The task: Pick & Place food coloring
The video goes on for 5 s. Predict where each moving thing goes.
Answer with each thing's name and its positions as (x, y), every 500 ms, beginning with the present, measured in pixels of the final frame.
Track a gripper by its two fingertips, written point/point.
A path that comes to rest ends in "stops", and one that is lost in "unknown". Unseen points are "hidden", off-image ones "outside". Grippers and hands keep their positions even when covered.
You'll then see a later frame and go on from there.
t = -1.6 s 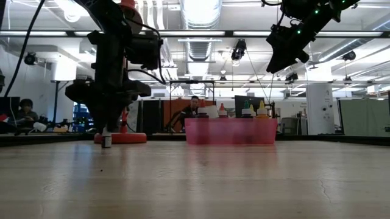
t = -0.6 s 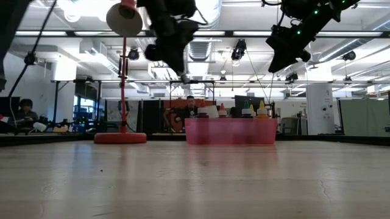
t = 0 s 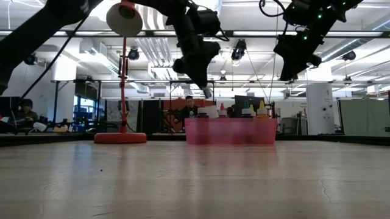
small food coloring bottle: (206, 91) (198, 106) (193, 115) hidden hidden hidden hidden hidden hidden hidden hidden
pink plastic bin: (231, 131) (231, 131) (227, 131) (220, 131) stops
robot's left gripper: (202, 88)/(203, 88) (182, 108)/(183, 108) (187, 121)/(188, 121) (181, 126)/(182, 126) (181, 132)/(183, 132) (182, 130)/(183, 130) (181, 127)/(184, 127) (179, 117)/(182, 117) (180, 92)/(184, 91) (177, 78)/(181, 75) (157, 64)/(161, 58)
robot's right gripper: (281, 81)/(284, 81) (282, 81)/(285, 81) (282, 81)/(285, 81) (282, 81)/(285, 82) (284, 86)/(287, 86) (282, 85)/(284, 85) (281, 87)/(283, 87) (281, 87)/(283, 87) (269, 72)/(272, 73) (256, 56)/(257, 59) (279, 37)/(279, 41)

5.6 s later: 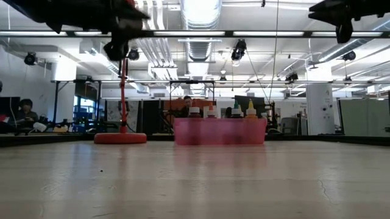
robot's left gripper: (153, 30)/(152, 19) (153, 17)/(151, 6) (129, 37)/(126, 26) (99, 81)/(96, 72) (97, 58)/(93, 48) (90, 53)/(83, 42) (87, 51)/(79, 40) (87, 53)/(79, 42) (87, 56)/(80, 44) (91, 56)/(83, 49) (92, 57)/(84, 50)
robot's right gripper: (307, 12)/(306, 16) (306, 21)/(306, 25) outside/(319, 4) (319, 18)/(316, 24) (312, 68)/(310, 73) (318, 43)/(313, 49) (327, 33)/(321, 39) (341, 25)/(333, 32) stops

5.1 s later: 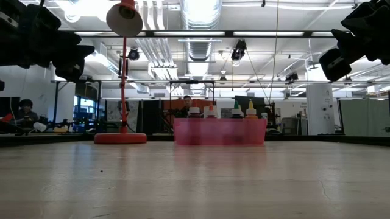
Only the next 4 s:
robot's right gripper: (340, 25)/(333, 32) (338, 27)/(331, 34) (348, 22)/(339, 29) (308, 45)/(305, 46) (307, 71)/(310, 71) (312, 48)/(309, 50) (344, 31)/(336, 34) stops

